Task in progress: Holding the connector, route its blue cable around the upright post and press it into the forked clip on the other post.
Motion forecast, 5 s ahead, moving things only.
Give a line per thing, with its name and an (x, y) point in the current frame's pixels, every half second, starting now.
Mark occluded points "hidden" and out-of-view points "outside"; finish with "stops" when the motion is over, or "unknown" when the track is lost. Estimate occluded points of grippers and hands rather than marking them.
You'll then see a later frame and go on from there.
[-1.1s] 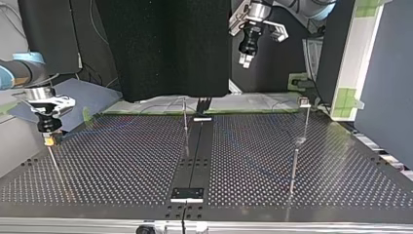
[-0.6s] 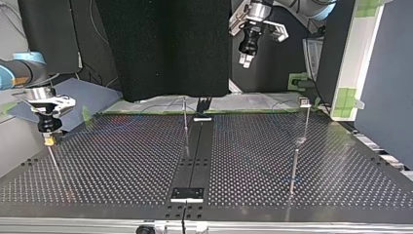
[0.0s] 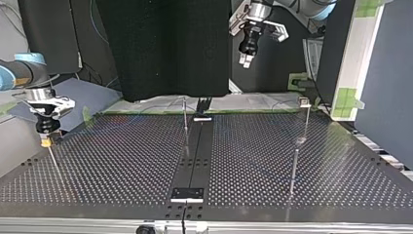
thin blue cable: (207, 118) (207, 118) (207, 118) (206, 117) (205, 117) (204, 116) (205, 116) (209, 118) (213, 120) (216, 122) (218, 124)
robot's left gripper: (244, 64) (244, 64) (244, 64) (244, 64) (244, 64) (244, 64) (244, 64) (247, 67) (254, 74) (261, 75) (264, 75)
robot's right gripper: (51, 140) (52, 139) (51, 140) (49, 140) (46, 139) (42, 136) (38, 130) (48, 131) (74, 120) (98, 118) (118, 120)

